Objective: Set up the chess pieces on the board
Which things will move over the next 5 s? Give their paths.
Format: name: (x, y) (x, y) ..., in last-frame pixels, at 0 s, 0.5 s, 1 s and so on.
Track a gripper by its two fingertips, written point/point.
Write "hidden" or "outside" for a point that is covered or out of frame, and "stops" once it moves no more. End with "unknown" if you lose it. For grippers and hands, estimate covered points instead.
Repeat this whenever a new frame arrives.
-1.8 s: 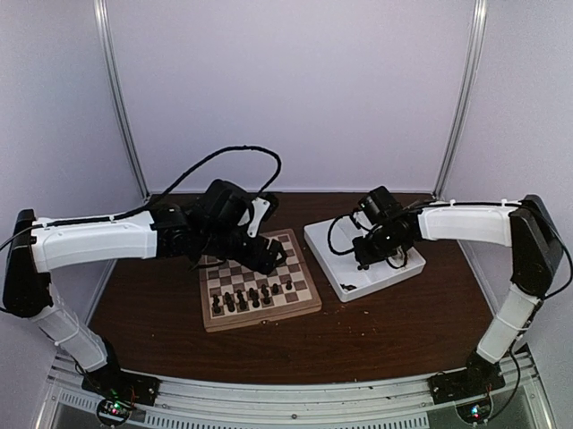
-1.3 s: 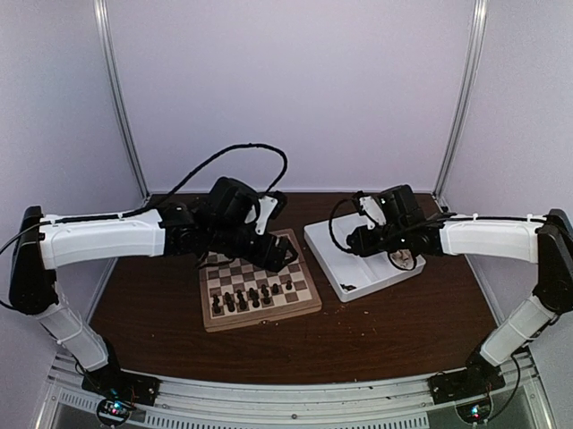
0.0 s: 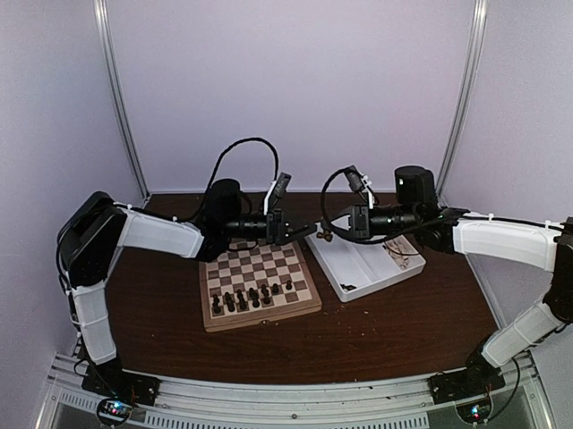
dark chess rook: (324, 236) (322, 231) (321, 229) (320, 231) (319, 232) (317, 240) (319, 262) (316, 280) (309, 286) (306, 289) (303, 292)
dark chess knight: (326, 229) (325, 224) (323, 222) (321, 223) (320, 224) (327, 219) (347, 225) (366, 234) (372, 238) stops
robot's left gripper: (313, 226)/(316, 229) (313, 226)/(313, 228) (316, 231)/(316, 233) (316, 232)/(316, 233) (316, 233)/(316, 234) (315, 237)/(315, 238) (332, 263)/(333, 266) (316, 279)/(318, 283) (309, 286)/(311, 290) (306, 291)/(308, 294) (303, 290)/(305, 295)
robot's right gripper: (322, 224)/(323, 224) (320, 218)/(322, 218) (318, 215)/(320, 215) (317, 218)/(318, 218) (316, 220)/(317, 220) (320, 215)/(322, 215) (346, 216)/(349, 217) (366, 233)/(369, 234) stops

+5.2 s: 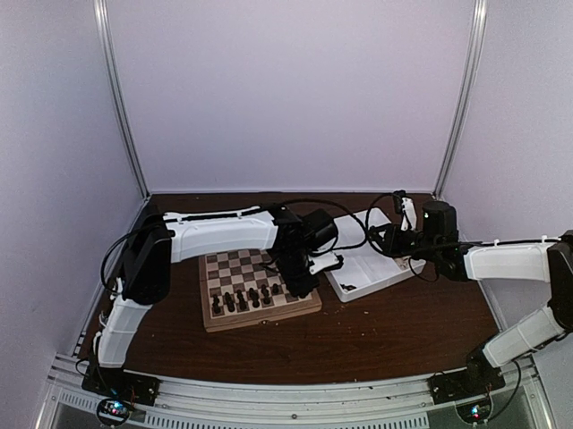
dark chess knight: (372, 238) (372, 238) (359, 238) (331, 241) (298, 257) (285, 261) (287, 263) (287, 256) stops
robot's left gripper: (302, 290)/(305, 296) (304, 281)/(312, 294) (300, 254)/(311, 267) (293, 247)/(306, 255) (248, 234)/(263, 238) (234, 238)/(250, 244) (234, 239)/(250, 245) (227, 235)/(252, 244) (237, 227)/(266, 236) (269, 233)/(287, 239) (284, 244)/(295, 247)
robot's right gripper: (370, 232)/(372, 232) (370, 232)/(373, 232) (364, 232)/(366, 232) (326, 236)/(328, 236) (288, 253)/(291, 252) (283, 259)/(287, 256) (284, 261)/(290, 257) (282, 246)/(293, 240) (326, 221)/(339, 216) (350, 239)/(365, 235) (350, 235)/(365, 232)

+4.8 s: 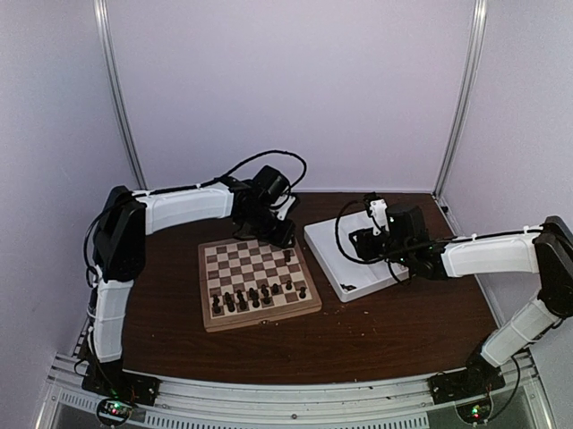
dark chess knight: (287, 256) (287, 256) (287, 256) (288, 255) (289, 254) (286, 271) (285, 291) (289, 294) stops
robot's left gripper: (282, 241)/(294, 246) (285, 247)/(295, 251) (286, 252)/(294, 255) (289, 251)/(291, 251) (286, 244)/(288, 245) (285, 263)/(286, 264) (284, 285)/(285, 286) (290, 290)/(291, 291) stops

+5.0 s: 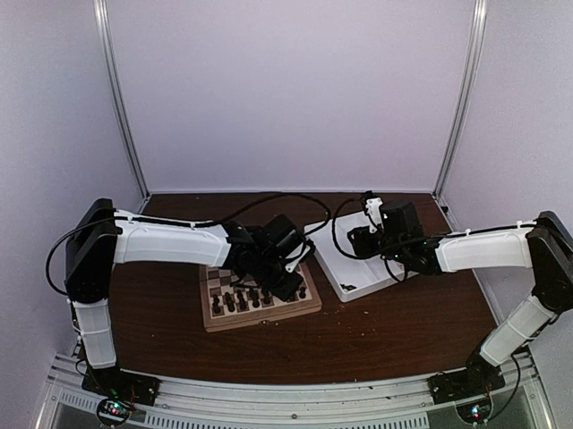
robot's left gripper: (292, 289)/(293, 290) (289, 287)/(295, 291) (290, 281)/(296, 284) (292, 253)/(298, 258) (287, 244)/(295, 249) (275, 233)/(284, 238) (273, 229)/(282, 234) (270, 226)/(279, 232) (265, 227)/(274, 232) (263, 227)/(272, 232) (259, 229)/(269, 234)
robot's right gripper: (349, 235)/(364, 232) (349, 235)/(364, 232) (350, 235)/(365, 232) (355, 251)/(371, 249) (348, 282)/(362, 279) (342, 293)/(354, 289) (353, 289)/(359, 287) (351, 285)/(362, 280) (348, 285)/(357, 280) (347, 274)/(350, 272) (346, 260)/(353, 256)

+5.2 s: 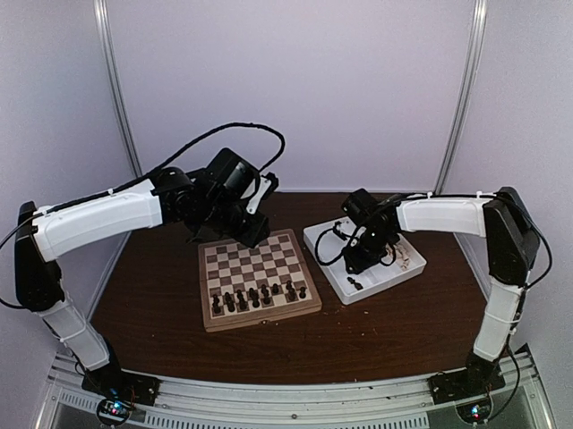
dark chess pawn: (358, 286) (358, 286) (359, 279) (357, 254) (348, 233) (348, 221) (347, 209) (343, 209) (338, 208) (338, 208) (332, 214)
dark chess bishop: (352, 281) (352, 281) (353, 274) (353, 247) (347, 226) (350, 213) (352, 200) (348, 200) (345, 199) (344, 199) (353, 203)
robot's left gripper: (258, 229)/(268, 234) (259, 229)/(269, 233) (259, 229)/(268, 234) (263, 230)/(272, 235) (289, 227)/(302, 230) (314, 229)/(324, 234) (322, 213)/(333, 224) (328, 213)/(338, 224) (332, 208)/(342, 219) (335, 210)/(339, 215) (333, 211)/(335, 213)
robot's right gripper: (349, 271)/(357, 267) (349, 282)/(355, 278) (350, 275)/(352, 274) (348, 237)/(351, 236) (342, 207)/(345, 207) (347, 189)/(349, 190) (356, 186)/(358, 188) (354, 186)/(355, 188) (350, 188)/(351, 190) stops

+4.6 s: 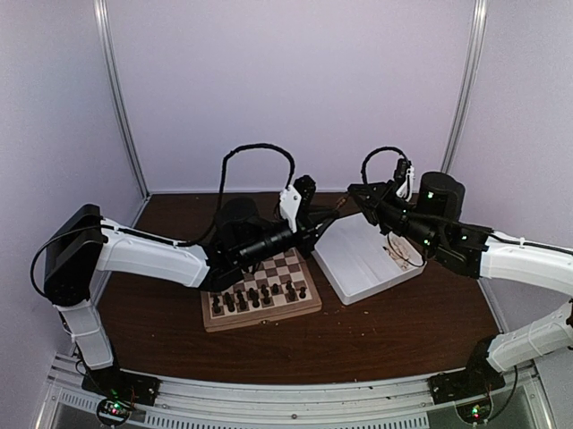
dark chess pawn: (338, 207) (331, 215) (323, 226) (312, 248) (302, 266) (298, 272) (299, 277) stops
dark chess bishop: (344, 199) (355, 204) (365, 211) (370, 233) (373, 251) (371, 256) stops
robot's left gripper: (335, 210)/(337, 213) (331, 213)/(333, 216) (318, 228)/(321, 230) (299, 252)/(302, 253) (301, 266)/(304, 267) (296, 272)/(298, 274) (296, 277)/(299, 278) (296, 281)/(299, 282) stops
robot's right gripper: (349, 189)/(350, 191) (353, 189)/(354, 191) (373, 198)/(375, 200) (383, 228)/(386, 228) (371, 239)/(374, 238) (370, 245)/(373, 245) stops

